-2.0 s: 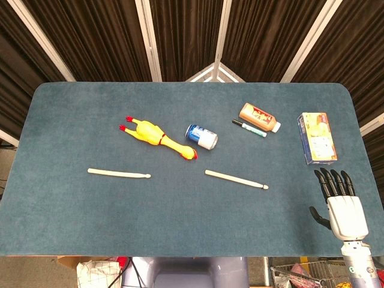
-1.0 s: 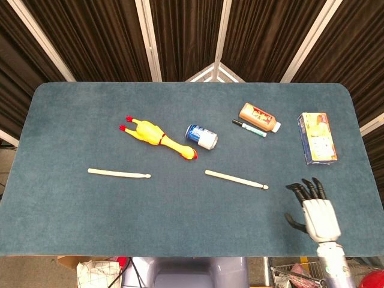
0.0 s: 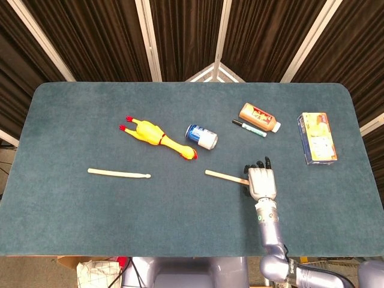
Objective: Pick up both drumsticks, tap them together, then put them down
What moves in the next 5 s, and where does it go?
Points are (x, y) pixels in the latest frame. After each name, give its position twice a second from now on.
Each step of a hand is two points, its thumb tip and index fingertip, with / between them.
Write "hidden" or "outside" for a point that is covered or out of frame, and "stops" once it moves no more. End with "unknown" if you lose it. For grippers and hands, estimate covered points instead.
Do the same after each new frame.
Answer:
wooden drumstick: (236, 179) (236, 179) (236, 179) (236, 179) (236, 179) (234, 179) (230, 178) (233, 167) (244, 152) (251, 145) (252, 146)
left robot hand: outside outside outside outside outside outside outside outside (27, 174)/(30, 148) (65, 173)/(68, 152) (97, 179)/(101, 162)
right robot hand: (245, 188)/(245, 172) (246, 186)/(244, 176) (245, 185)/(242, 177) (244, 185)/(242, 177) (243, 184)/(241, 177) (242, 185)/(239, 177) (236, 184)/(237, 177) (239, 174)/(241, 167) (249, 159)/(252, 152) (256, 154)/(260, 146) (257, 155)/(261, 147)

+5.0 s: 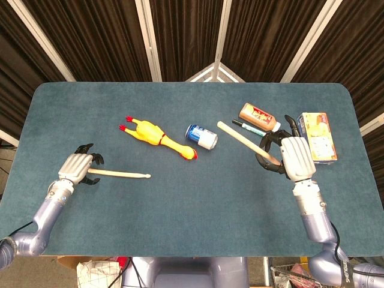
wooden drumstick: (119, 173) (119, 173) (119, 175) (119, 175) (119, 174) (119, 173) (118, 172) (115, 166) (122, 158) (136, 155) (149, 151)
wooden drumstick: (252, 146) (255, 146) (255, 148) (255, 146) (256, 146) (258, 145) (258, 145) (254, 146) (240, 143) (221, 134) (211, 129)
left robot hand: (99, 179)/(103, 163) (108, 179)/(111, 168) (106, 179)/(106, 171) (105, 178)/(107, 171) (107, 178)/(108, 171) (108, 178)/(110, 171) (107, 177)/(108, 170) (104, 171)/(103, 165) (111, 165)/(110, 158) (126, 162)/(123, 155) (140, 159)/(137, 153)
right robot hand: (257, 155)/(261, 147) (259, 155)/(264, 148) (260, 156)/(264, 149) (259, 155)/(264, 147) (262, 155)/(265, 147) (263, 155)/(267, 147) (263, 154)/(267, 147) (260, 154)/(264, 147) (246, 151)/(249, 144) (227, 144)/(230, 137) (218, 139)/(221, 131)

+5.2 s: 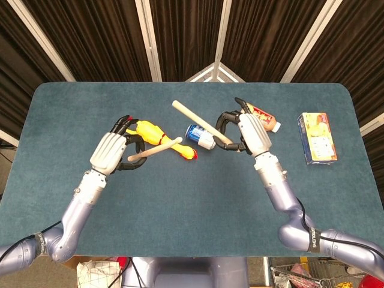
wooden drumstick: (155, 150) (169, 150) (176, 151) (170, 153) (154, 166) (104, 172) (83, 173) (94, 169) (104, 165) stops
wooden drumstick: (207, 127) (200, 142) (199, 146) (199, 148) (202, 149) (215, 148) (223, 149) (226, 150) (227, 156) (227, 168) (229, 170)
left robot hand: (145, 158)/(142, 152) (158, 160)/(154, 152) (166, 160)/(163, 152) (164, 160)/(162, 152) (151, 164)/(151, 155) (97, 171)/(96, 164) (75, 176)/(73, 169) (81, 176)/(81, 166) (86, 172)/(89, 155) (82, 171)/(86, 145) (78, 181)/(84, 150)
right robot hand: (214, 137)/(217, 128) (208, 149)/(211, 142) (207, 154)/(209, 145) (207, 156)/(209, 147) (210, 156)/(212, 148) (222, 156)/(225, 148) (229, 157)/(231, 149) (232, 157)/(234, 150) (234, 162)/(234, 154) (234, 173)/(231, 164) (236, 174)/(231, 165)

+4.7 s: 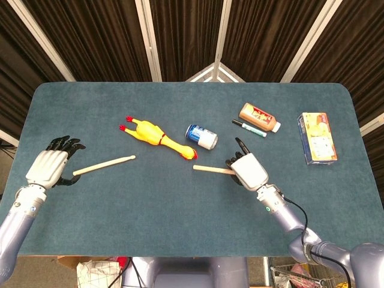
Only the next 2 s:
wooden drumstick: (226, 171) (232, 169) (233, 165) stops
left robot hand: (80, 176)/(85, 148) (77, 184)/(84, 152) (71, 190)/(78, 154) (31, 220)/(30, 179) (22, 233)/(17, 191)
right robot hand: (232, 176)/(229, 167) (238, 173)/(233, 163) (244, 177)/(233, 151) (266, 182)/(267, 147) (289, 202)/(294, 164)

